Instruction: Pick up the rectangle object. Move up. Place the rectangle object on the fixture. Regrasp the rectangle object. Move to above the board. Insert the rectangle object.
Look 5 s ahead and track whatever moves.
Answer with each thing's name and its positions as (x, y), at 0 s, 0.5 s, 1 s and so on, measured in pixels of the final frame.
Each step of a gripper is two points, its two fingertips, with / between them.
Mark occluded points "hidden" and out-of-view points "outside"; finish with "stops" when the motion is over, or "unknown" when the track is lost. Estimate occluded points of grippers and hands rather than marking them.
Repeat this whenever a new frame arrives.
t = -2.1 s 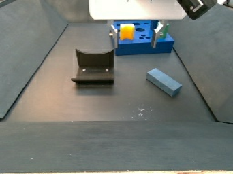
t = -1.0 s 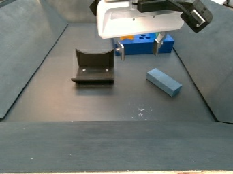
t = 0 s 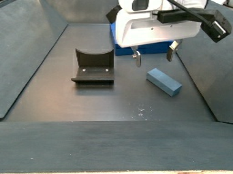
light blue rectangular block: (164, 82) (164, 82) (164, 82) (164, 82) (167, 82) (167, 82) (165, 80) (165, 78) (167, 68) (169, 58) (172, 42)
gripper: (140, 65)/(166, 60) (142, 70)/(167, 64) (151, 80)/(173, 72) (154, 87)/(176, 79) (162, 85)/(172, 81) (162, 85)/(171, 81) (158, 83)/(168, 79) (159, 80)/(169, 77) (161, 72)/(171, 68) (163, 61)/(174, 58) (167, 49)/(178, 46)

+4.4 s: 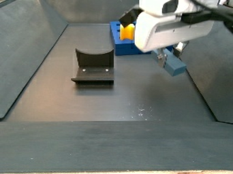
light blue rectangular block: (169, 61) (171, 45) (173, 29) (175, 16) hidden hidden hidden (122, 12) (112, 16) (101, 18) (96, 27)
gripper: (163, 64)/(173, 60) (166, 52)/(177, 48) (171, 37)/(183, 34) (161, 13)/(175, 12) outside outside outside (111, 17)/(127, 16) (102, 22)/(117, 21) (93, 22)/(108, 21) (87, 26)/(102, 25)

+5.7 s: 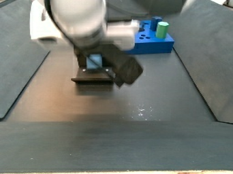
light blue rectangular block: (94, 52) (94, 56) (94, 60) (94, 62) stops
gripper: (88, 56)/(100, 55) (88, 65)/(99, 65) (79, 61)/(106, 60) (75, 44)/(105, 43) (73, 27)/(104, 26) (76, 5)/(106, 3) (77, 6)/(106, 2) (77, 7)/(106, 3) (77, 8)/(107, 3) stops

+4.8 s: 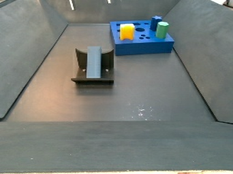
light blue rectangular block: (94, 62) (94, 62) (94, 62) (94, 62) (94, 62) (94, 62) (94, 62) (94, 62) (94, 60) (93, 54) (91, 39)
gripper: (76, 9)/(107, 4) (76, 8)/(107, 4) (75, 7)/(107, 4) (75, 5)/(107, 3) (75, 4)/(108, 3) (79, 19)/(110, 17) (82, 43)/(110, 40) (83, 57)/(109, 55) (83, 59)/(109, 57) (89, 56)/(101, 56) (86, 38)/(99, 37)

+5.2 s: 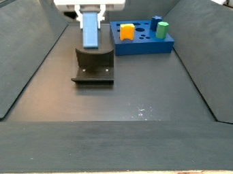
light blue rectangular block: (90, 31) (90, 15) (89, 0) hidden (124, 0) (125, 0) (127, 0) (126, 0) (125, 3) (122, 8) (122, 9)
gripper: (85, 29)/(98, 29) (84, 5)/(98, 5) outside outside outside outside outside outside outside (117, 4)/(126, 3) (118, 5)/(126, 5)

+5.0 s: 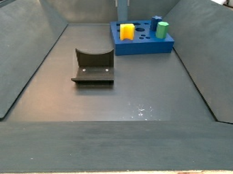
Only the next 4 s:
light blue rectangular block: (122, 9) (125, 11) (122, 13) (122, 14) (120, 15) (119, 16) (120, 21) stops
gripper: (118, 5)/(126, 5) (120, 8)/(128, 7) (117, 11)/(126, 10) (118, 11)/(126, 10) (117, 11)/(125, 11) (114, 14)/(122, 13) (115, 20)/(123, 19) stops

